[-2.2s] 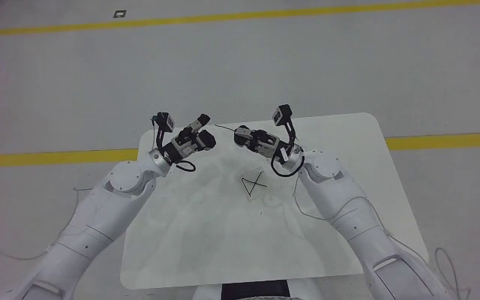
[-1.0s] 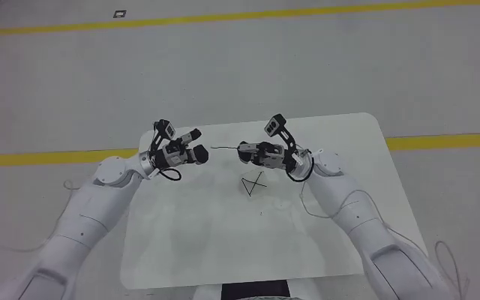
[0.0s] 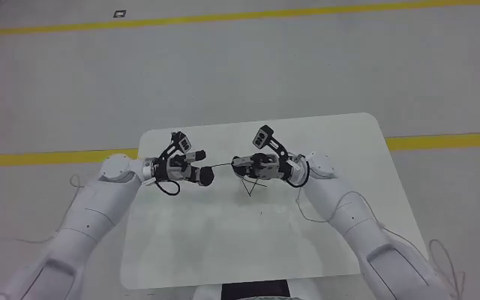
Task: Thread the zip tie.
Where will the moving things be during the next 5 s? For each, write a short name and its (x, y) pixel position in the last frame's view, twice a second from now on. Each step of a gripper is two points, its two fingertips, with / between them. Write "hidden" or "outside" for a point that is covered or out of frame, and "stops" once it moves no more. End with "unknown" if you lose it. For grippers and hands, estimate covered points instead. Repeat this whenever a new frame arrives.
black zip tie: (223, 164) (220, 167) (217, 170) (214, 172) (211, 171) stops
robot's left gripper: (213, 177)/(203, 153) (218, 184)/(209, 160) (221, 186)/(213, 162) (223, 184)/(218, 166) (224, 176)/(224, 176) stops
robot's right gripper: (232, 163)/(232, 164) (226, 168)/(225, 168) (223, 169)/(222, 170) (223, 173)/(223, 174) (226, 176)/(226, 176) (226, 178)/(226, 178) (227, 178)/(227, 178) (227, 178)/(227, 179) (226, 179)/(226, 179) (229, 170)/(228, 182) (238, 160)/(237, 189)

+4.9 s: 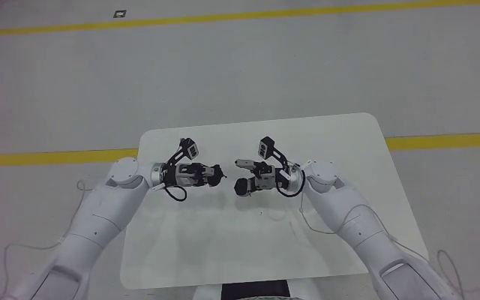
black zip tie: (210, 169) (207, 165) (202, 162) (200, 164) (196, 158) stops
robot's left gripper: (223, 174)/(223, 174) (224, 176)/(224, 176) (214, 166)/(214, 166) (211, 169)/(211, 169) (207, 159)/(207, 159) stops
robot's right gripper: (238, 161)/(236, 189) (238, 160)/(237, 189) (238, 160)/(237, 189) (238, 160)/(237, 189) (238, 160)/(237, 189) (229, 183)/(253, 196) (230, 185)/(260, 190) (234, 197)/(268, 190) (226, 191)/(259, 182) (228, 191)/(261, 182) (236, 188)/(259, 182)

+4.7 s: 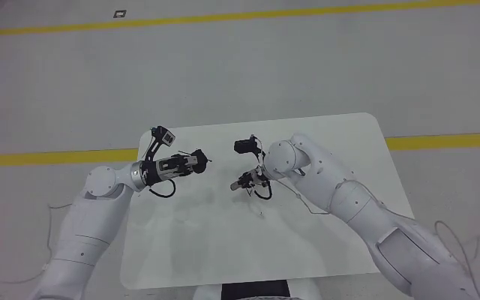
robot's right gripper: (230, 188)/(263, 180) (242, 188)/(255, 185) (243, 188)/(254, 186) (244, 188)/(254, 186) (244, 189)/(251, 188) (240, 188)/(253, 185) (248, 184)/(260, 182) (249, 187)/(260, 185) (246, 188)/(256, 186) (246, 189)/(248, 189) (250, 185)/(251, 185)

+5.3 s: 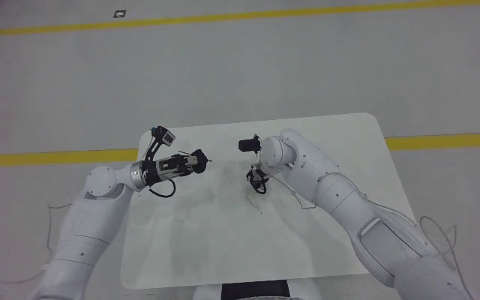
black zip tie: (252, 178) (255, 182) (249, 179) (254, 183) (254, 184) (254, 182) (252, 181) (250, 179) (247, 177) (246, 174) (242, 159)
robot's right gripper: (252, 183)/(252, 183) (253, 186)/(254, 186) (247, 181)/(248, 181) (254, 186)/(254, 186) (254, 188)/(255, 188) (250, 189)/(257, 187) (250, 187)/(257, 185) (253, 185)/(253, 185) (245, 181)/(245, 181) (242, 176)/(242, 176) (239, 142)/(239, 142)

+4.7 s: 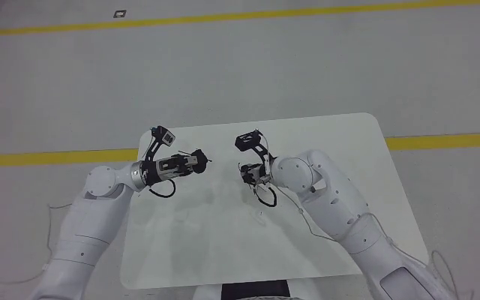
black zip tie: (195, 156) (196, 153) (196, 149) (195, 144) (194, 139) stops
black zip tie: (245, 173) (240, 149) (236, 125) (226, 117) (221, 117) (219, 118) (212, 119) stops
robot's left gripper: (207, 159)/(207, 158) (207, 159)/(207, 158) (209, 153)/(209, 153) (207, 142)/(207, 141) (207, 138)/(207, 138) (204, 133)/(204, 132) stops
robot's right gripper: (241, 175)/(241, 175) (237, 129)/(237, 129) (235, 119)/(235, 119) (220, 114)/(221, 114) (219, 113)/(219, 113) (219, 114)/(219, 114) (208, 115)/(208, 115) stops

